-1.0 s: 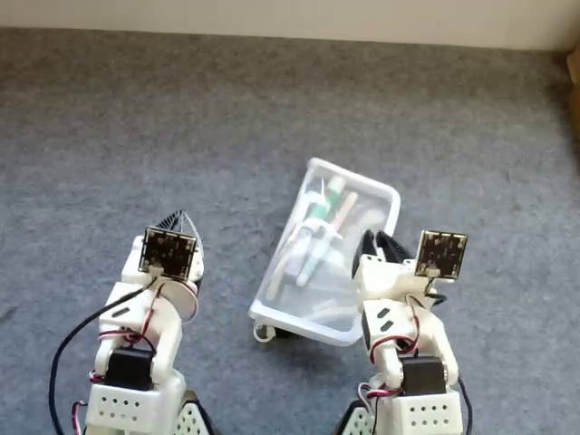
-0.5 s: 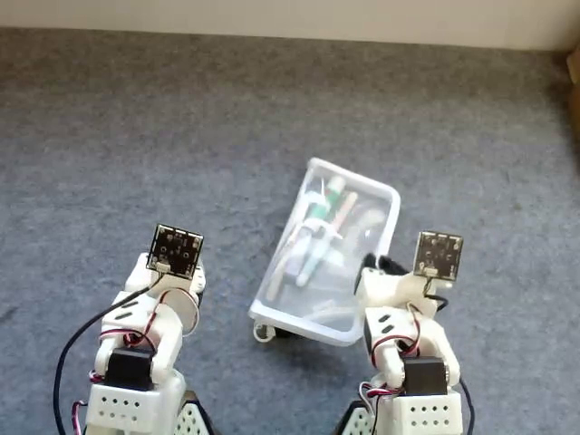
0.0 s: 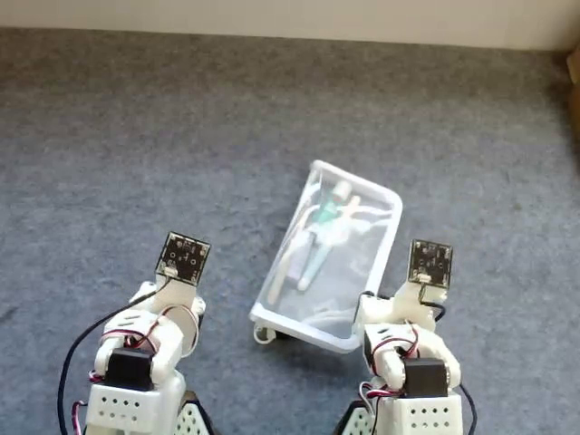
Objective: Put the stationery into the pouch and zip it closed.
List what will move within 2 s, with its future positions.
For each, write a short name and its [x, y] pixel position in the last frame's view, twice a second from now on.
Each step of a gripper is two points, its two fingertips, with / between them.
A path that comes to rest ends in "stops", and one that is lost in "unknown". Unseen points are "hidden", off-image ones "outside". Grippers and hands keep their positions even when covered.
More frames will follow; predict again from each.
left gripper: [177, 296]/[184, 298] [175, 312]/[182, 314] stops

